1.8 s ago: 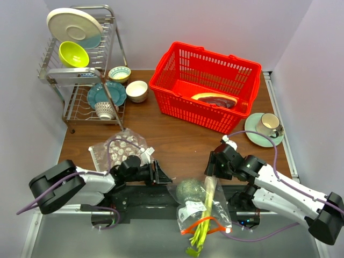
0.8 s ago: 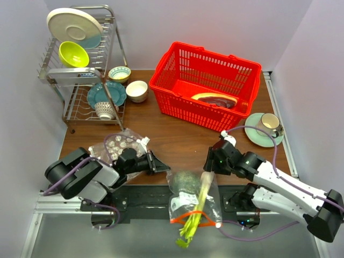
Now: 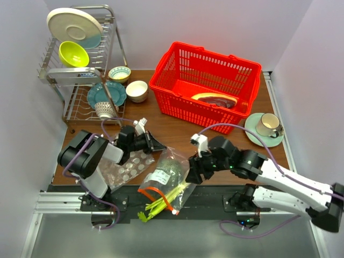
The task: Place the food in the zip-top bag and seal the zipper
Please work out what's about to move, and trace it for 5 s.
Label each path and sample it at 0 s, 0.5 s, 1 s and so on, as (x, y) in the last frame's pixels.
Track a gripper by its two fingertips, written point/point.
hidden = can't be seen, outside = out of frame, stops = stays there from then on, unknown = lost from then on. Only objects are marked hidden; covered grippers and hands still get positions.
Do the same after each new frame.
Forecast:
clear zip-top bag with orange zipper: (168, 180) (169, 177) (170, 174) (172, 170) (174, 164) (174, 156) (173, 155) (173, 154) (172, 150) (172, 148) (175, 147)
celery stalk: (170, 196) (170, 192) (171, 188) (172, 186) (171, 177) (169, 169) (169, 167) (168, 165) (166, 160) (168, 159) (172, 157)
round green melon: (171, 170) (170, 167) (170, 165) (171, 163) (171, 158) (171, 152) (171, 151) (171, 149) (170, 145) stops
robot's left gripper: (166, 147)/(166, 147) (165, 145)/(165, 145) (165, 143)/(165, 143) (161, 144)/(167, 141) (137, 115)/(151, 116) (133, 132)/(145, 137) (136, 140)/(145, 145) (152, 151)/(160, 155) (156, 144)/(156, 144) (158, 143)/(158, 143) (163, 141)/(163, 141)
robot's right gripper: (186, 180)/(193, 173) (158, 188)/(165, 174) (157, 189)/(162, 178) (164, 171)/(164, 171) (172, 150)/(172, 150) (169, 146)/(169, 146) (167, 144)/(167, 144) (170, 141)/(170, 141) (172, 139)/(172, 139) (176, 134)/(182, 131) (161, 166)/(165, 151)

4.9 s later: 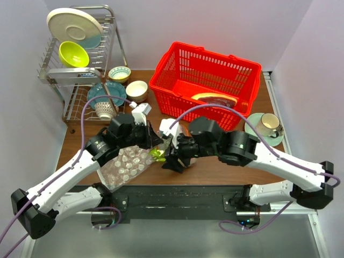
clear zip-top bag with orange zipper: (175, 147) (175, 148) (175, 150) (176, 151) (176, 152) (177, 151) (177, 147) (173, 146) (173, 145) (174, 145) (184, 155)
celery stalk: (172, 157) (174, 156) (174, 158) (178, 155) (178, 159) (179, 156) (177, 152) (173, 153) (173, 153) (175, 145) (183, 156)
round green melon: (171, 146) hidden hidden (173, 147) (173, 147) (173, 147) (173, 147) (172, 146) (170, 147) (167, 152) (180, 162)
robot's left gripper: (163, 141)/(163, 141) (164, 141)/(164, 141) (164, 141)/(164, 141) (162, 142)/(162, 142) (161, 142)/(161, 142) (161, 141)/(161, 141) (160, 137)/(160, 137) (159, 137)/(159, 137) (158, 137)/(158, 137) (142, 125)/(154, 126) (140, 126)/(151, 129)
robot's right gripper: (162, 165)/(166, 151) (157, 165)/(162, 146) (159, 154)/(159, 153) (171, 141)/(172, 140) (167, 149)/(168, 148) (168, 147)/(171, 143) (177, 150)/(187, 138) (193, 165)/(199, 155) (187, 153)/(187, 153) (193, 146)/(193, 146) (190, 151)/(190, 151)

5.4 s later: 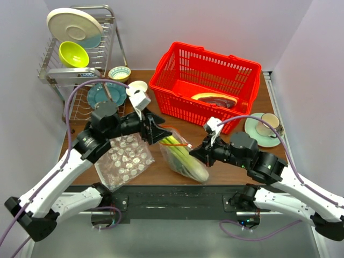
clear zip-top bag with orange zipper: (183, 155) (182, 160) (181, 166) (187, 166) (195, 162) (191, 156) (183, 157) (179, 160) (185, 158) (192, 156) (194, 154)
celery stalk: (184, 157) (184, 161) (183, 166) (191, 166) (199, 161) (193, 154) (183, 156) (179, 158) (185, 155) (192, 153) (195, 151)
round green melon: (180, 161) (179, 164) (178, 167) (184, 169) (190, 166) (187, 162) (178, 163) (174, 164) (180, 162) (188, 160) (191, 159)
robot's left gripper: (165, 121)/(172, 132) (187, 132)/(183, 149) (192, 143)/(189, 148) (189, 149)/(189, 149) (189, 143)/(189, 143) (184, 141)/(184, 141) (178, 145)/(178, 145) (175, 145)/(175, 145) (178, 142)/(178, 142) (178, 142)/(178, 142) (175, 142)/(175, 142)
robot's right gripper: (190, 152)/(190, 152) (186, 153)/(186, 153) (186, 154)/(186, 154) (192, 152)/(192, 152) (205, 146)/(205, 146) (220, 138)/(220, 138) (192, 152)/(203, 137) (178, 153)/(183, 142) (185, 143)/(185, 143) (201, 141)/(201, 141) (208, 140)/(208, 140)

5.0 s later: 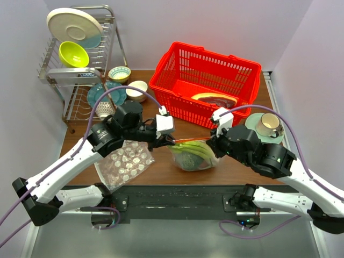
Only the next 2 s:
clear zip-top bag with orange zipper: (194, 154) (195, 155) (191, 147) (188, 129) (186, 121)
celery stalk: (196, 151) (196, 151) (191, 143) (187, 125) (185, 118)
round green melon: (191, 159) (191, 160) (185, 153) (181, 136) (179, 129)
robot's left gripper: (174, 142)/(174, 142) (171, 140)/(171, 140) (169, 129)/(169, 129) (158, 105)/(166, 112) (130, 98)/(149, 110)
robot's right gripper: (209, 140)/(209, 140) (210, 139)/(210, 139) (204, 134)/(204, 134) (197, 110)/(212, 106) (209, 111)/(230, 107)

